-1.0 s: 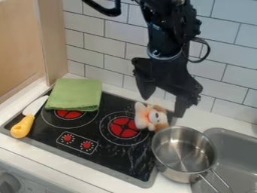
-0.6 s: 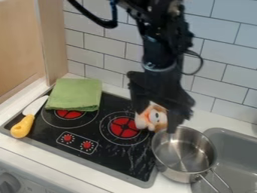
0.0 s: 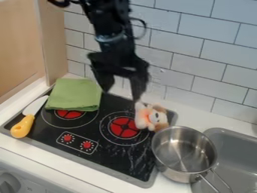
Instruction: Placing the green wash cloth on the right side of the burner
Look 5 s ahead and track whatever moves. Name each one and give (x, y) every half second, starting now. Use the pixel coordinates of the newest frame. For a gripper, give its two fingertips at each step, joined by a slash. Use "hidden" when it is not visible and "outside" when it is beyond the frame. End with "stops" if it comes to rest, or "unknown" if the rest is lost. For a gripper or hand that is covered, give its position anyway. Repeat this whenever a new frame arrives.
green wash cloth: (75, 95) (75, 95) (75, 95) (74, 95) (73, 94) (72, 93) (77, 98) (91, 111) (103, 122) (110, 123) (112, 124)
plush toy dog: (151, 117) (151, 117) (151, 117) (151, 117) (151, 117) (151, 117) (151, 117) (151, 117) (151, 117) (157, 118) (158, 118)
black robot gripper: (106, 91)/(136, 101) (80, 80)/(107, 85) (65, 81)/(91, 83) (64, 93)/(89, 96) (63, 100)/(87, 103) (61, 98)/(85, 102) (67, 103)/(92, 108) (80, 115)/(106, 122) (92, 125)/(120, 134) (101, 126)/(128, 134) (102, 126)/(130, 135)

